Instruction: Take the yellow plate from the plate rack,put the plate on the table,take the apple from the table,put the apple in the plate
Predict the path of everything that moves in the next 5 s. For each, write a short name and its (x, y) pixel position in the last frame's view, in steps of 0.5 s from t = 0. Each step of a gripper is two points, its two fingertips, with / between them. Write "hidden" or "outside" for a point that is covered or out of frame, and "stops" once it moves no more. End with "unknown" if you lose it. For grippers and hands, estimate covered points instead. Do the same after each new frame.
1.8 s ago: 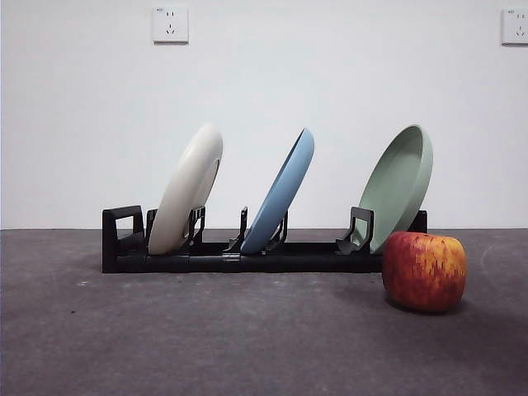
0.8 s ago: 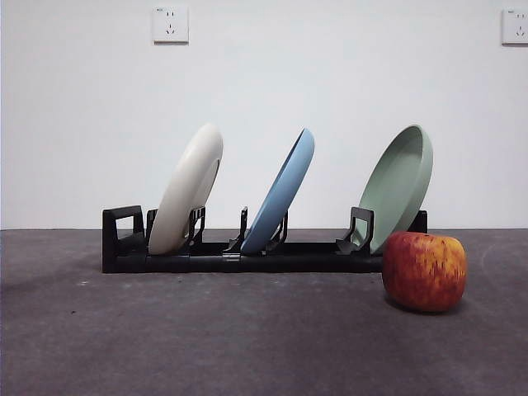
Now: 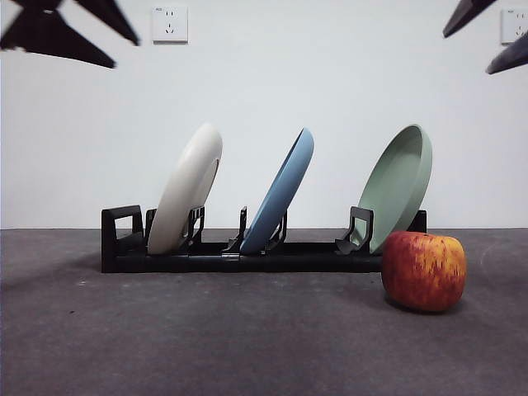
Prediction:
pale yellow plate: (186, 189) (186, 189) (184, 185) (137, 67) (111, 49) (158, 193) (193, 304) stops
red-yellow apple: (424, 271) (424, 271) (424, 271) (424, 271) (424, 271) (424, 271) (424, 271) (424, 271) (423, 272) (411, 240) (324, 74)
left gripper: (114, 65)/(138, 43) (187, 143)/(214, 130) (205, 132)/(215, 134) (201, 56)/(210, 60) outside (223, 176)/(231, 186) (260, 205)/(282, 213) (270, 20)/(313, 17) outside outside outside
right gripper: (445, 36)/(488, 72) (441, 35)/(492, 76) (443, 37)/(493, 78) (446, 41)/(498, 80) (451, 46)/(505, 82) (452, 48)/(506, 84) (468, 45)/(516, 78) (439, 77)/(491, 98) (366, 193)/(443, 195) (367, 262)/(445, 248) (281, 84)/(356, 93)

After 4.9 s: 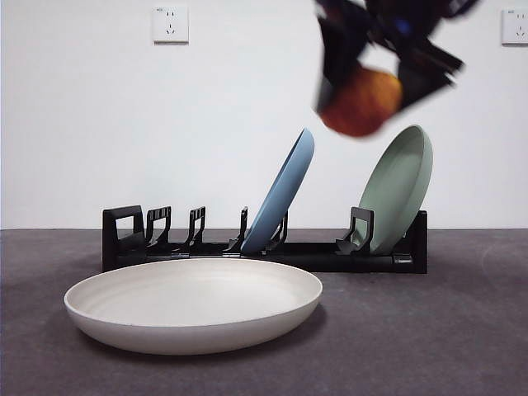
red-yellow apple: (361, 100) (259, 127) (210, 259) (212, 273) stops
right gripper: (319, 111)/(394, 113) (214, 141)/(291, 145) (164, 284)/(245, 267) (166, 300)/(249, 280) (162, 301)/(252, 289) (165, 218)/(255, 219) (180, 93)/(262, 118) outside outside (483, 84)/(487, 93) (483, 85)/(487, 94)

